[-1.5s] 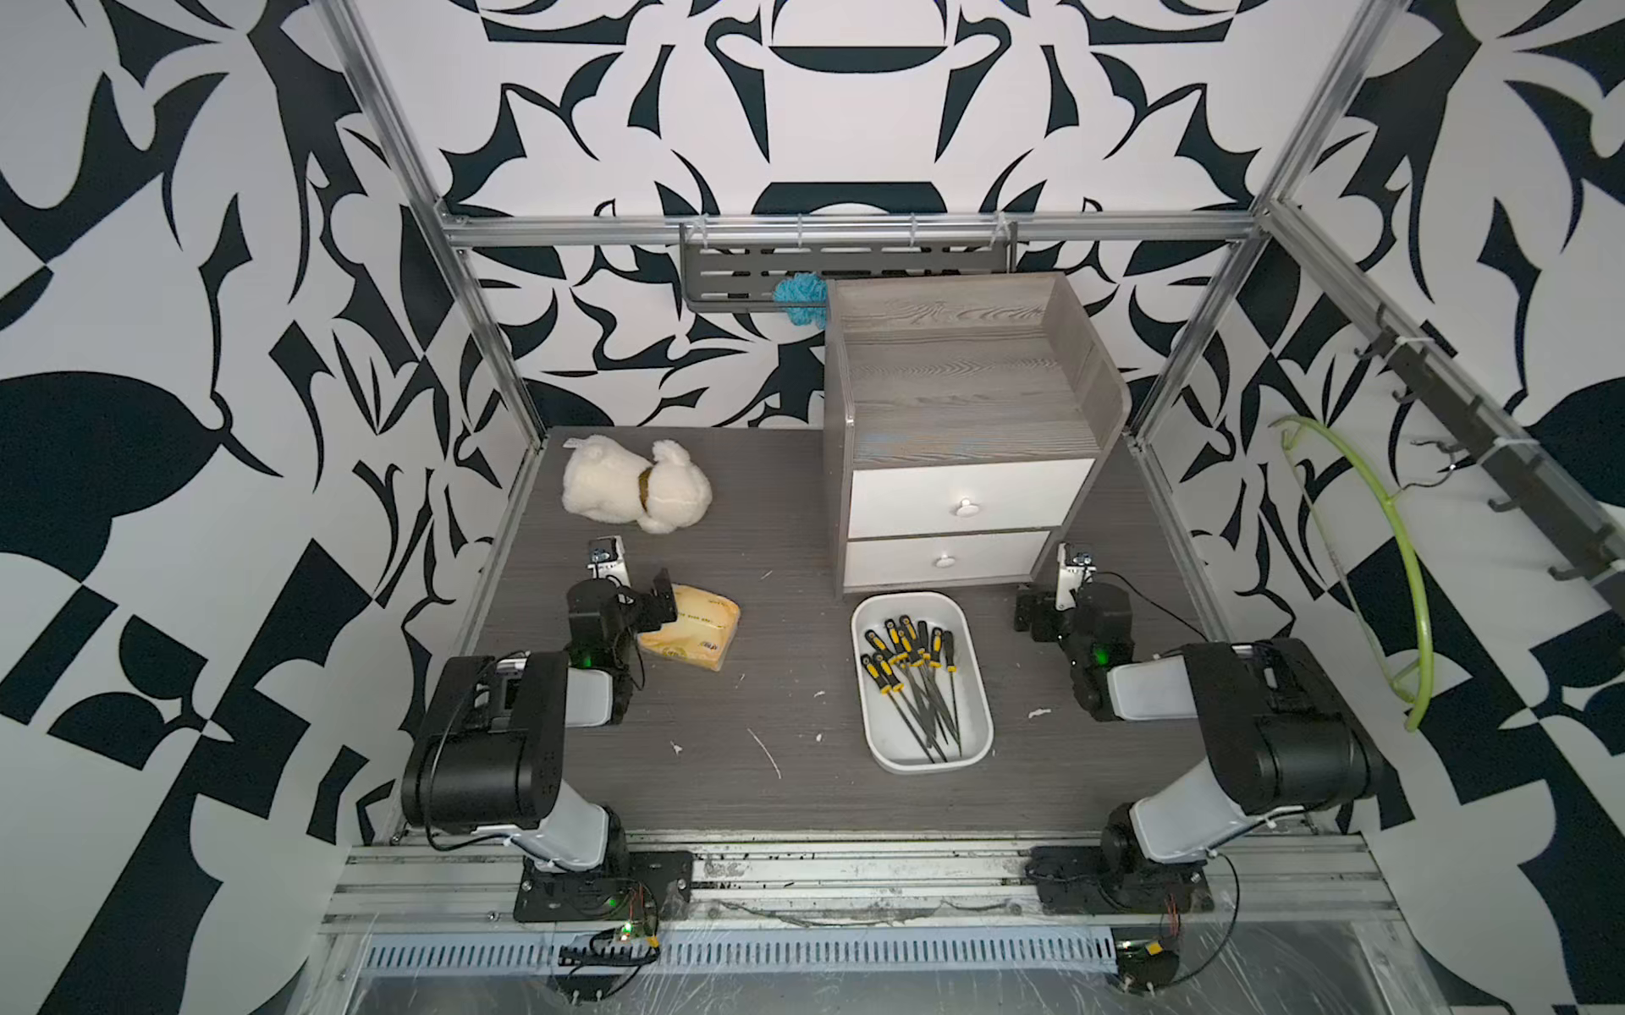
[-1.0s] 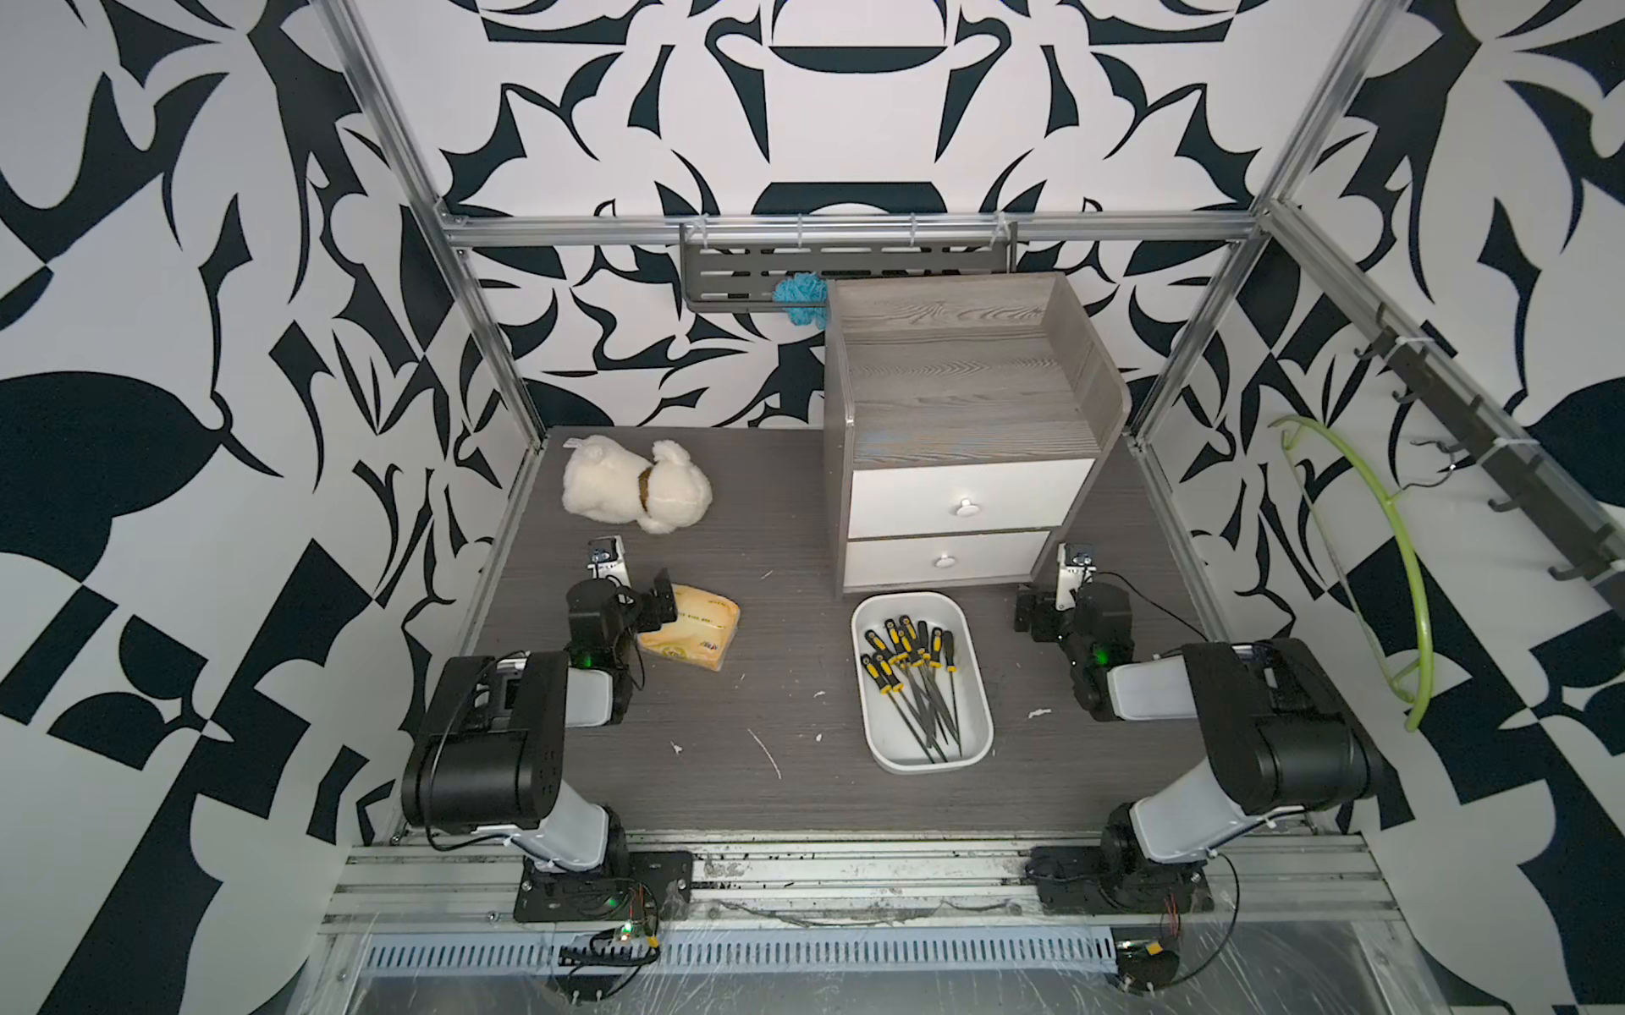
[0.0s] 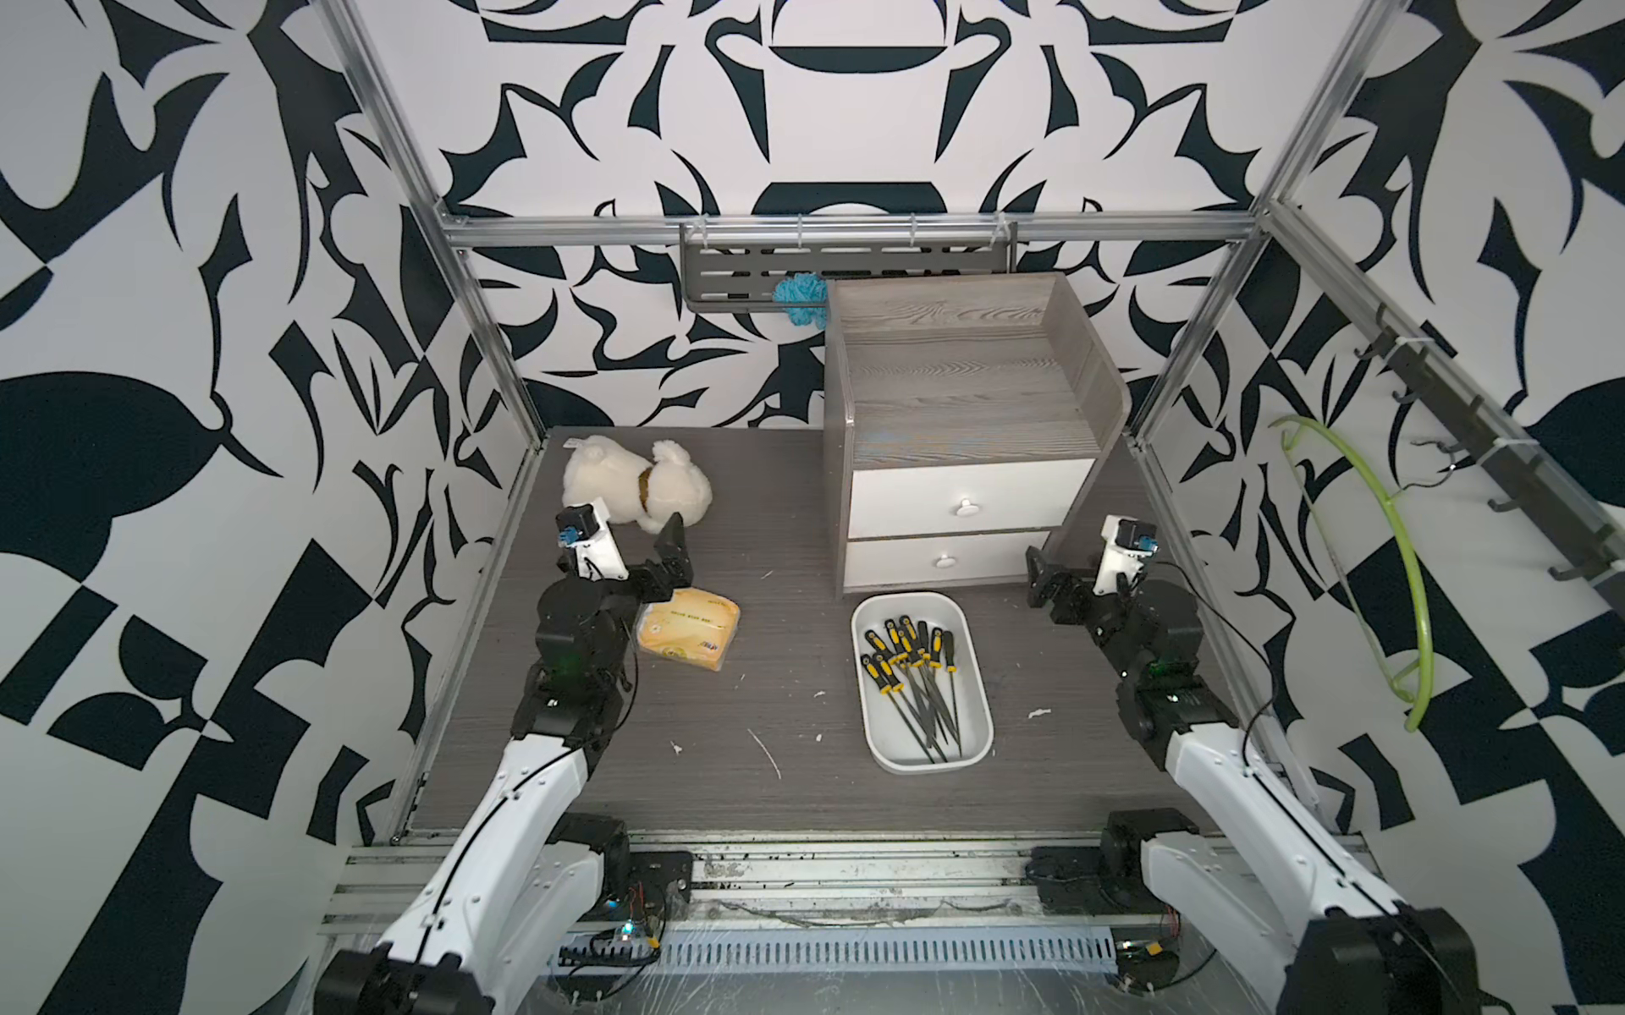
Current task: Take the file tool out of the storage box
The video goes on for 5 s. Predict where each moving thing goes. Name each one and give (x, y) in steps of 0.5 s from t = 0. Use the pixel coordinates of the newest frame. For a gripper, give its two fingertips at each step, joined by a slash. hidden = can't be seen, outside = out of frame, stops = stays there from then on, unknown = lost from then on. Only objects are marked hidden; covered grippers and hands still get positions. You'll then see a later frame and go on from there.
white plastic storage box: (922, 680) (920, 680) (918, 680) (909, 680) (868, 678) stops
piece of bread: (688, 627) (688, 626) (688, 625) (688, 624) (686, 622) (686, 622) (686, 622) (668, 609) (642, 589) (630, 581) (630, 581)
file with black and yellow handle: (924, 675) (922, 675) (921, 675) (912, 675) (876, 672) stops
file with black and yellow handle: (914, 678) (913, 678) (912, 678) (904, 677) (868, 675) stops
file with black and yellow handle: (909, 685) (907, 685) (905, 685) (896, 685) (858, 683) stops
file with black and yellow handle: (922, 683) (920, 683) (918, 683) (909, 682) (871, 680) stops
left gripper: (604, 518)/(675, 518) (694, 569)/(740, 575) (784, 621)/(804, 632) (849, 660)/(849, 675) (818, 650)/(815, 665) (820, 662)/(818, 675) (815, 657)/(812, 680) (759, 627)/(767, 652) (716, 594)/(726, 619) (716, 566)/(731, 594) (772, 574)/(790, 592)
right gripper: (1031, 553)/(1094, 553) (1004, 598)/(1045, 593) (976, 642)/(996, 633) (947, 679)/(950, 667) (911, 688)/(914, 675) (914, 683)/(917, 670) (917, 683)/(919, 670) (917, 678)/(924, 657) (917, 675)/(924, 655) (904, 667)/(914, 642) (865, 652)/(878, 635)

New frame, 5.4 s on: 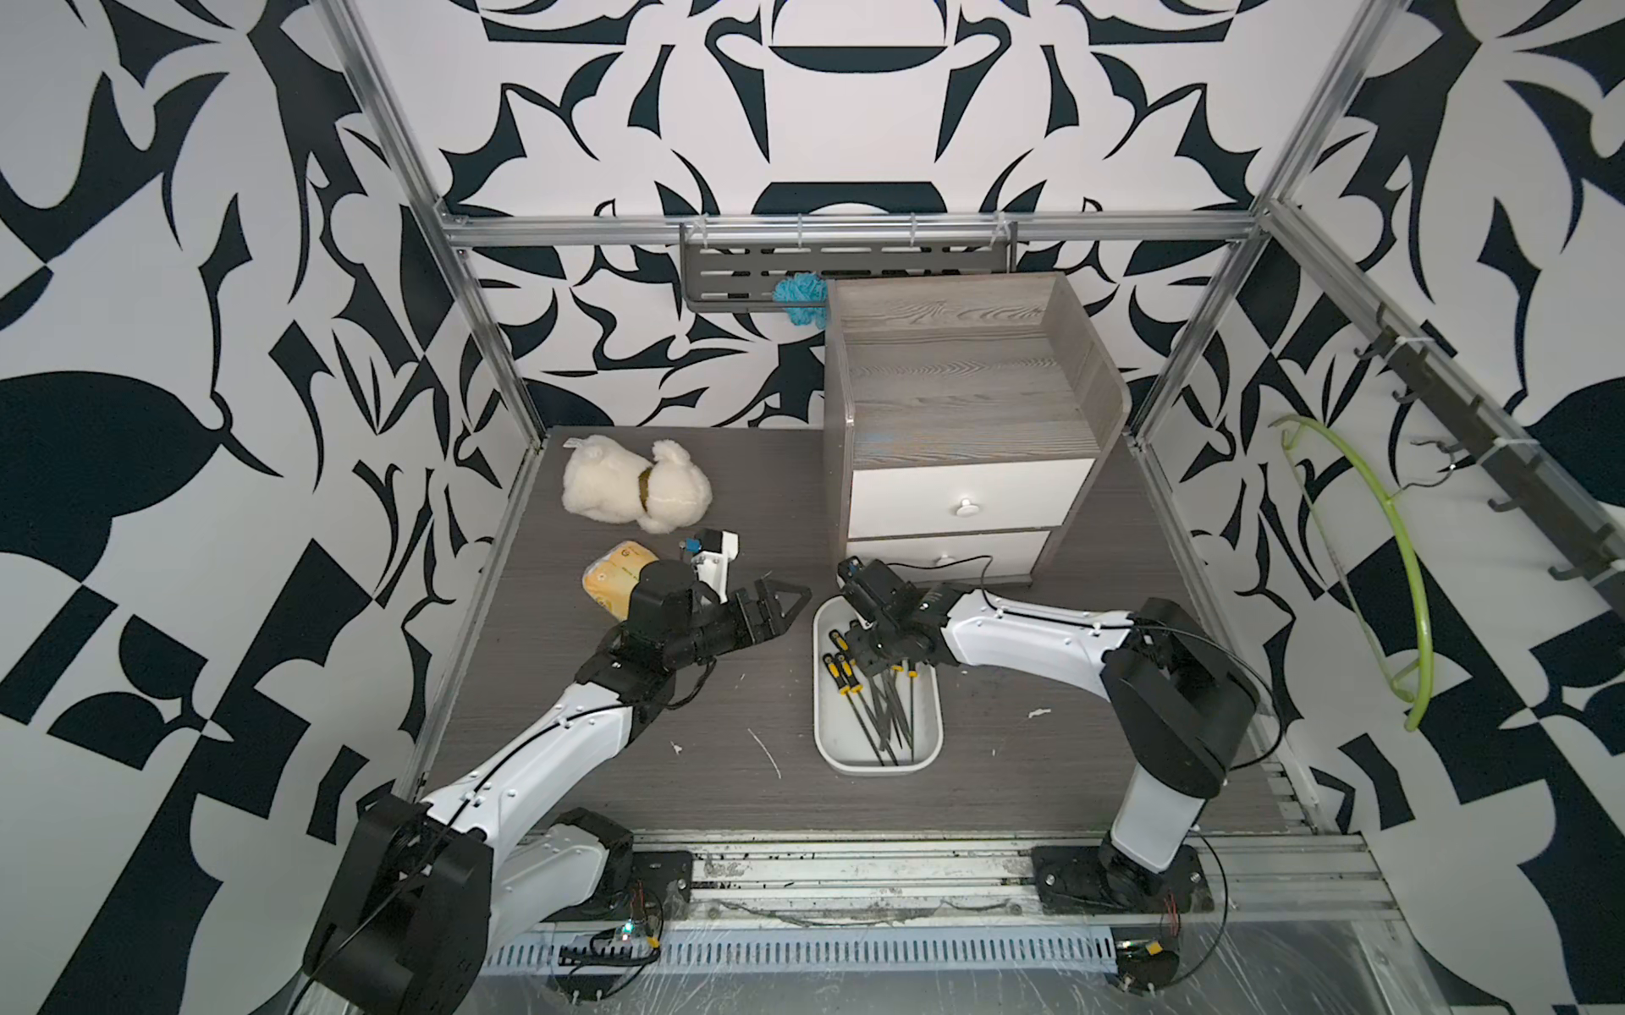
file with black and yellow handle: (884, 675) (884, 675) (880, 662) (892, 632) (902, 629) (906, 629) (906, 632) (889, 630) (798, 656) (780, 677) (780, 683)
left gripper: (792, 581)/(810, 596) (795, 586)/(812, 601) (818, 590)/(818, 609) (862, 628)/(859, 655) (895, 645)/(892, 671) (911, 652)/(911, 678) (914, 665)/(914, 675) (896, 660)/(894, 673) (799, 688)/(788, 692) (785, 699)/(772, 702) (788, 699)/(768, 702)
right gripper: (858, 652)/(876, 642) (858, 652)/(871, 645) (860, 633)/(871, 624) (886, 599)/(892, 589) (898, 595)/(902, 585) (904, 594)/(906, 584) (904, 599)/(906, 584) (908, 606)/(906, 586) (869, 628)/(871, 606) (863, 638)/(870, 618) (855, 647)/(869, 630)

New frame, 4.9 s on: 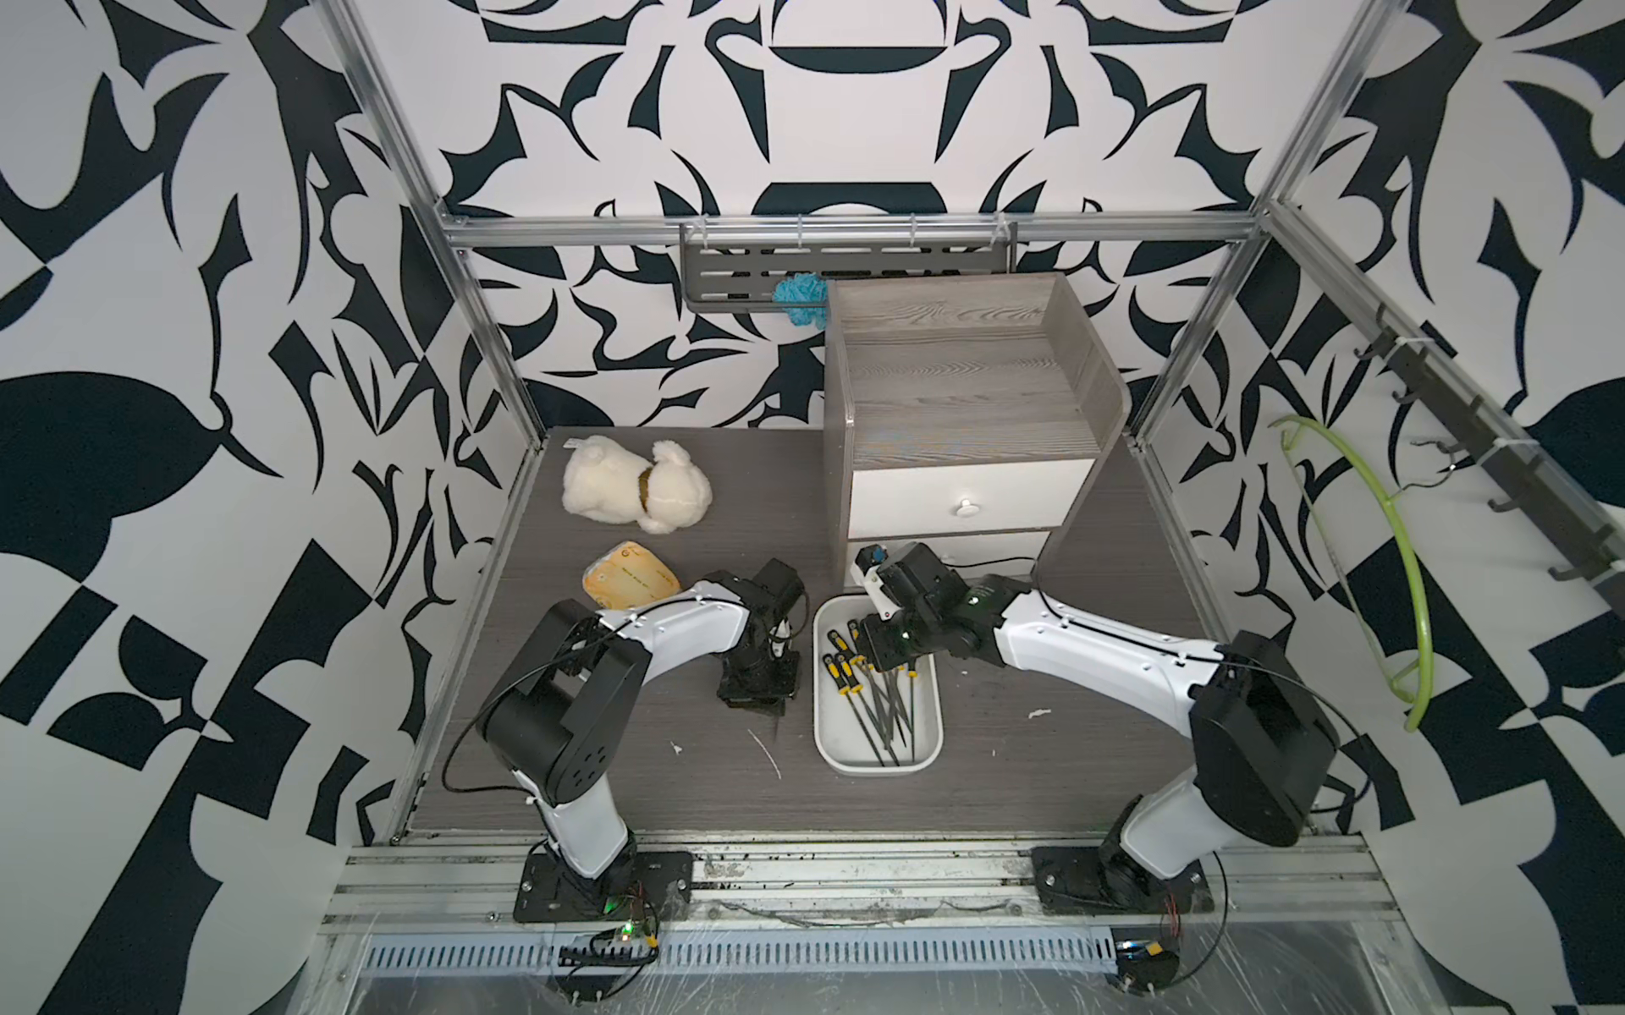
file with black and yellow handle: (873, 678) (873, 678) (873, 678) (873, 678) (875, 673) (884, 656) (897, 635) (900, 634) (897, 634) (856, 624) (789, 631)
left gripper: (787, 700)/(769, 703) (791, 695)/(764, 698) (796, 688)/(761, 691) (811, 651)/(794, 666) (829, 627)/(824, 650) (860, 641)/(855, 665) (906, 662)/(902, 686) (913, 668)/(911, 686) (916, 673)/(913, 685) (871, 667)/(866, 677) (793, 672)/(784, 679)
right gripper: (856, 647)/(868, 629) (854, 647)/(870, 633) (853, 647)/(871, 637) (852, 646)/(866, 637) (855, 641)/(867, 633) (874, 624)/(883, 614) (893, 602)/(897, 592) (897, 601)/(900, 589) (901, 608)/(902, 589) (900, 615)/(898, 592) (894, 623)/(890, 600)

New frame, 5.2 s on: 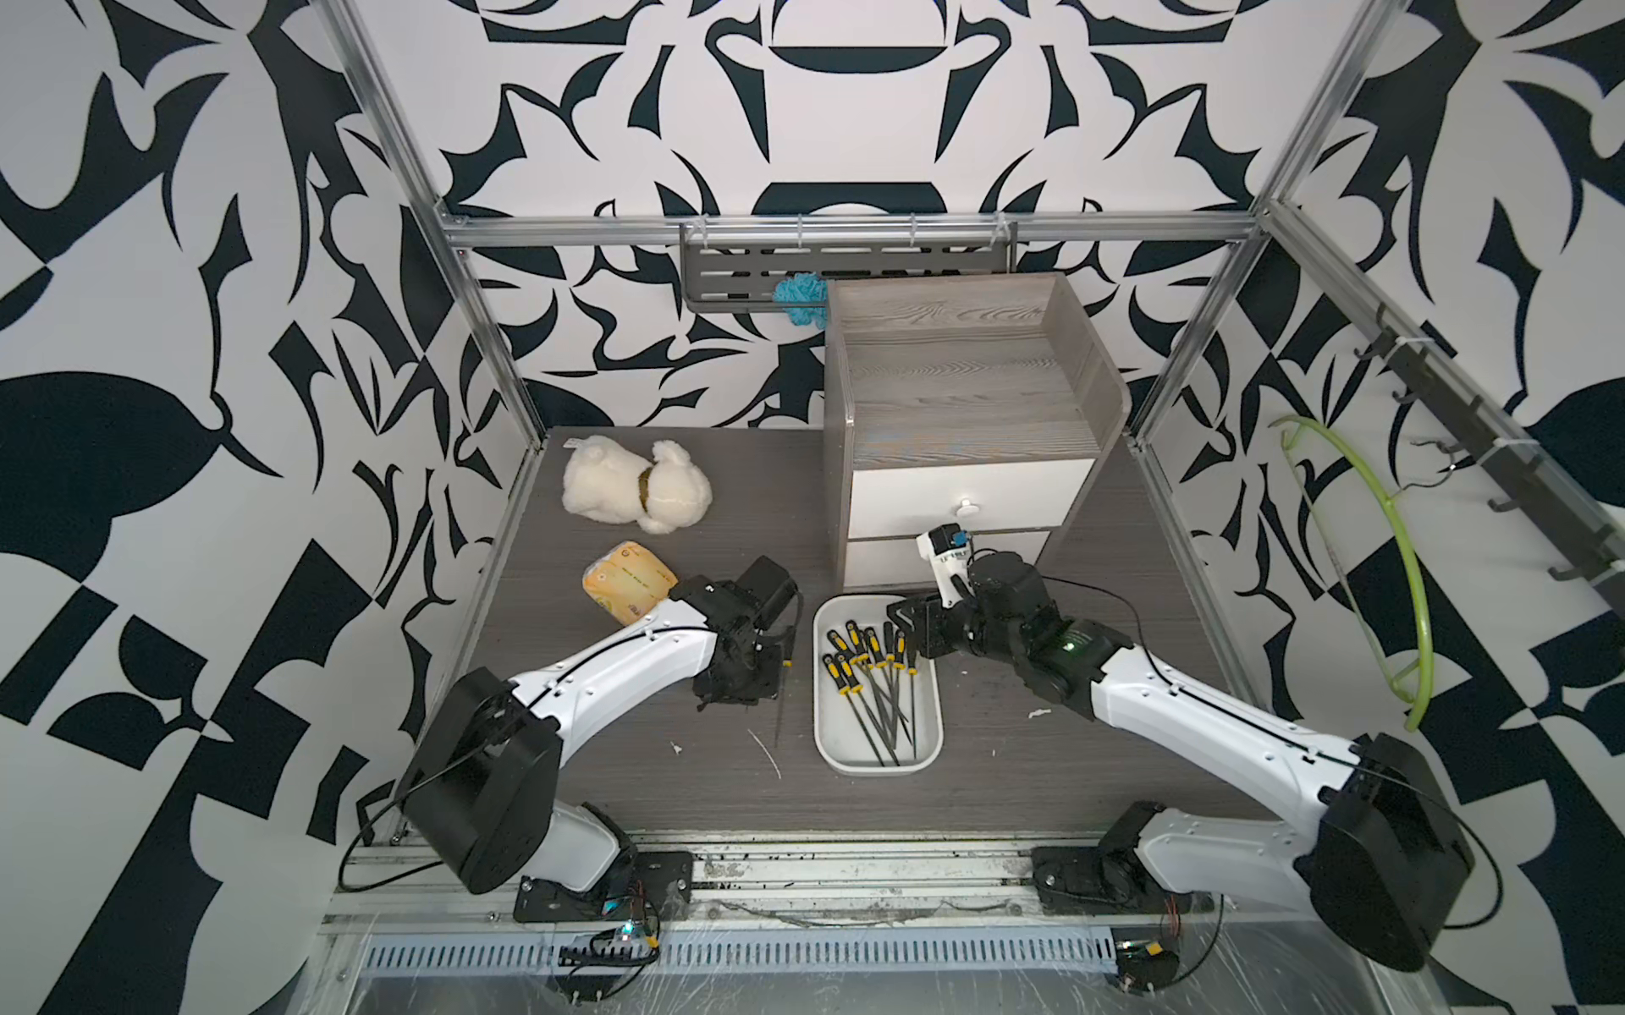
file with black and yellow handle: (866, 685) (866, 685) (866, 685) (866, 685) (866, 685) (866, 685) (868, 680) (886, 642) (891, 637) stops
left gripper: (759, 690)/(749, 693) (759, 705)/(747, 708) (762, 708)/(747, 710) (766, 706)/(742, 709) (776, 690)/(742, 695) (805, 632)/(800, 657) (828, 627)/(823, 652) (856, 639)/(851, 665) (896, 664)/(890, 687) (914, 677)/(910, 695) (910, 678)/(908, 691)
right gripper: (891, 627)/(889, 604) (889, 627)/(889, 604) (886, 632)/(886, 609) (867, 637)/(872, 615) (849, 647)/(863, 630) (840, 650)/(858, 637) (840, 650)/(851, 639) (873, 609)/(881, 599) (886, 606)/(891, 595) (895, 604)/(900, 593) (902, 609)/(904, 593)

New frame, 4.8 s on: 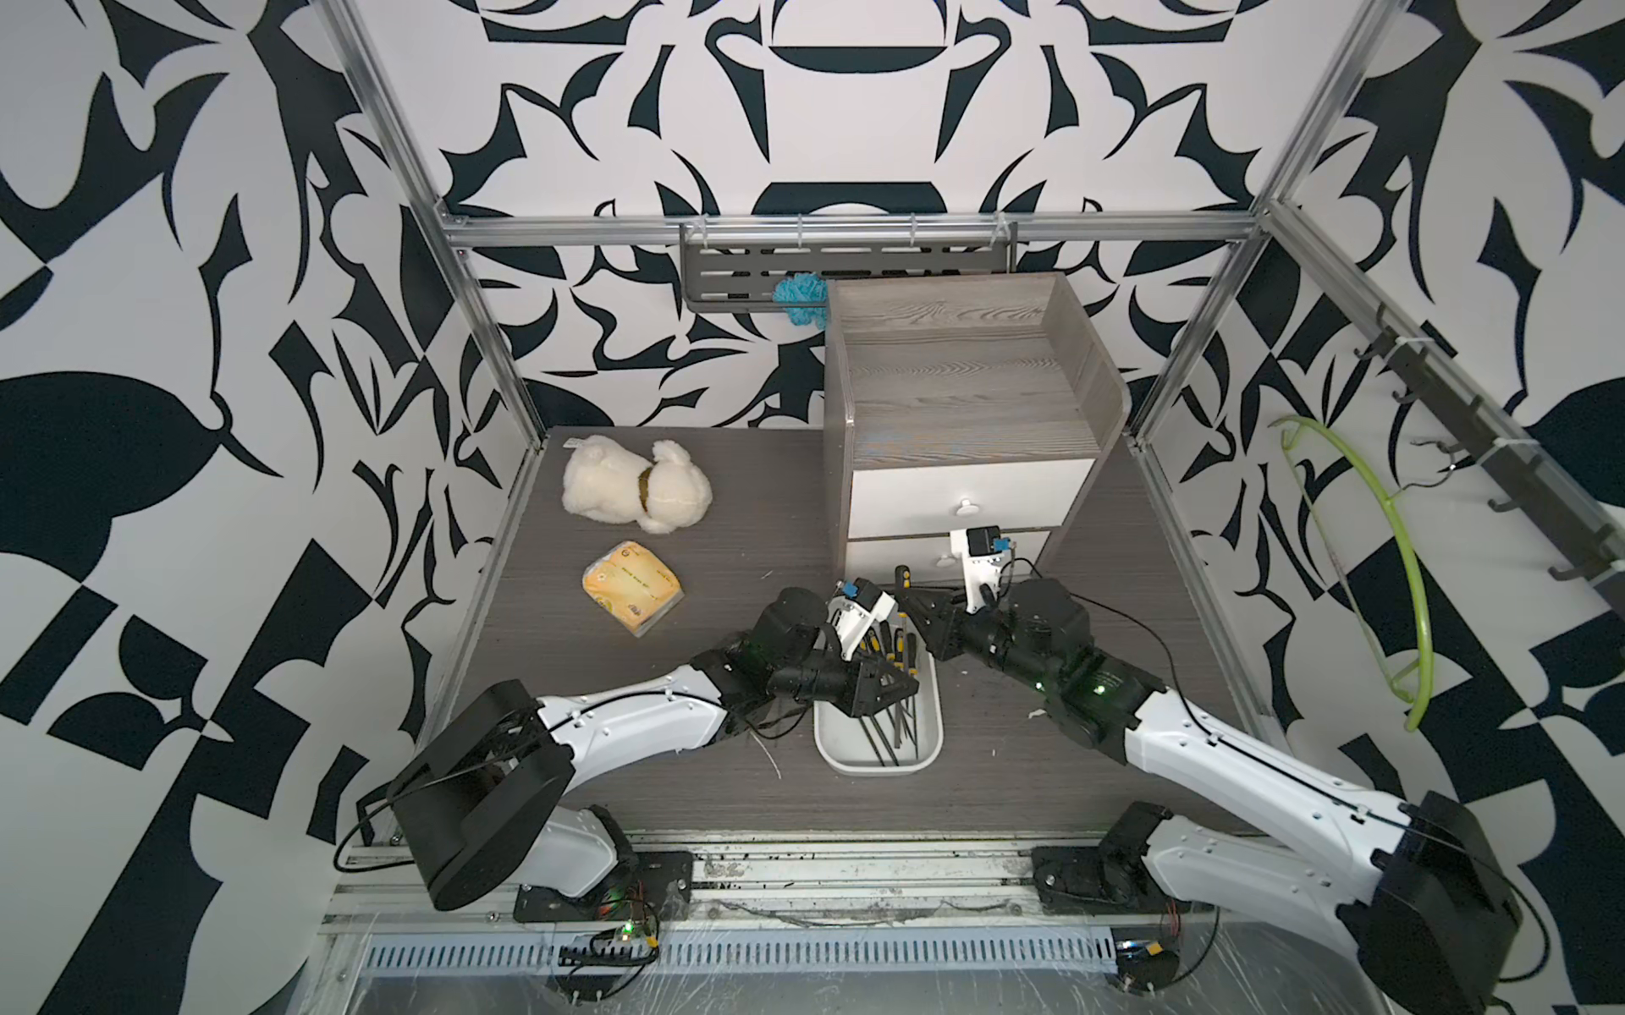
file with black and yellow handle: (901, 634) (894, 631) (887, 627) (840, 641) (783, 658) (726, 675) stops
left gripper: (914, 680)/(911, 693) (905, 675)/(902, 688) (896, 671)/(893, 684) (847, 680)/(841, 689) (788, 693)/(779, 697) (729, 705)/(716, 705) (731, 705)/(714, 705) (739, 705)/(708, 703) (762, 655)/(745, 676) (792, 636)/(782, 668) (817, 635)/(808, 668)
right gripper: (899, 604)/(904, 591) (906, 615)/(905, 595) (913, 627)/(906, 598) (913, 630)/(905, 600) (911, 631)/(903, 600) (909, 632)/(901, 601) (901, 634)/(894, 606) (899, 634)/(891, 606) (870, 638)/(871, 614) (854, 644)/(863, 624) (848, 649)/(862, 634)

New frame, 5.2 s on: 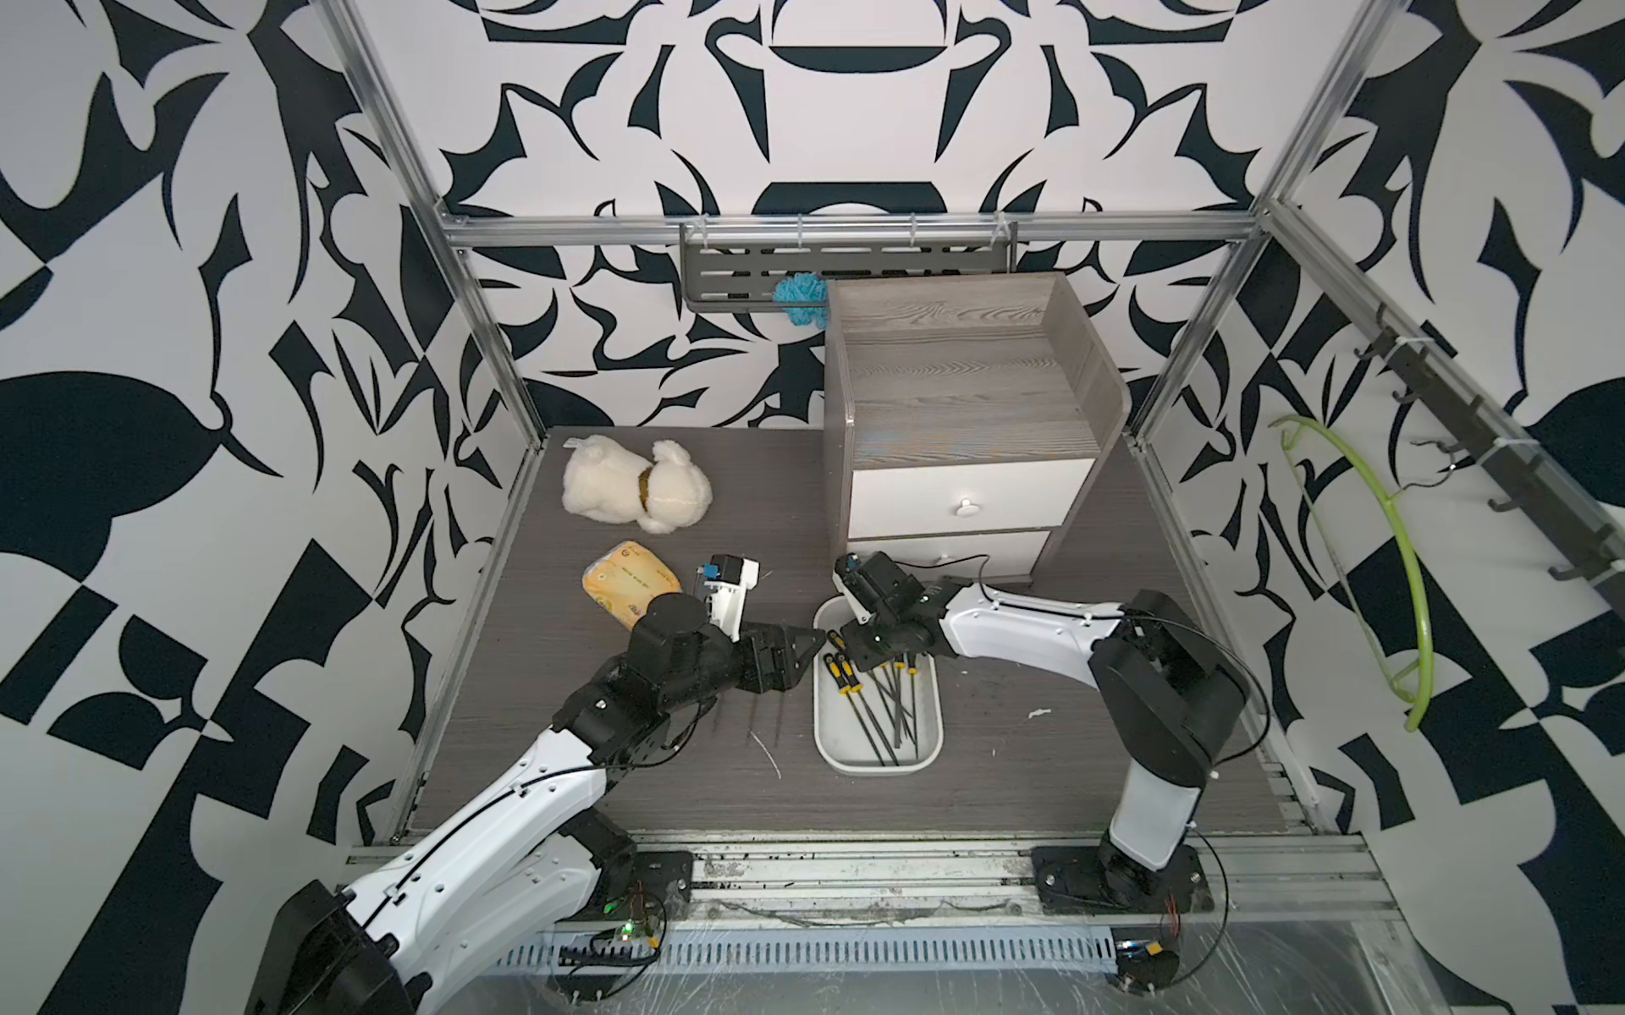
file with black and yellow handle: (878, 683) (878, 683) (878, 683) (878, 683) (877, 666) (876, 650) (875, 633) (874, 616) (873, 609) (869, 606) (851, 596)
left gripper: (825, 634)/(815, 667) (830, 639)/(823, 670) (833, 642)/(825, 672) (833, 642)/(825, 672) (838, 637)/(831, 665) (851, 639)/(843, 666) (867, 647)/(860, 672) (884, 654)/(877, 678) (890, 661)/(886, 677) (881, 662)/(878, 672) (861, 652)/(858, 662)
right gripper: (845, 650)/(861, 637) (840, 650)/(858, 639) (840, 652)/(856, 642) (843, 652)/(853, 645) (848, 630)/(859, 621) (855, 613)/(863, 602) (861, 597)/(868, 587) (868, 582)/(872, 572) (871, 577)/(874, 565) (873, 584)/(875, 566) (873, 594)/(871, 576)

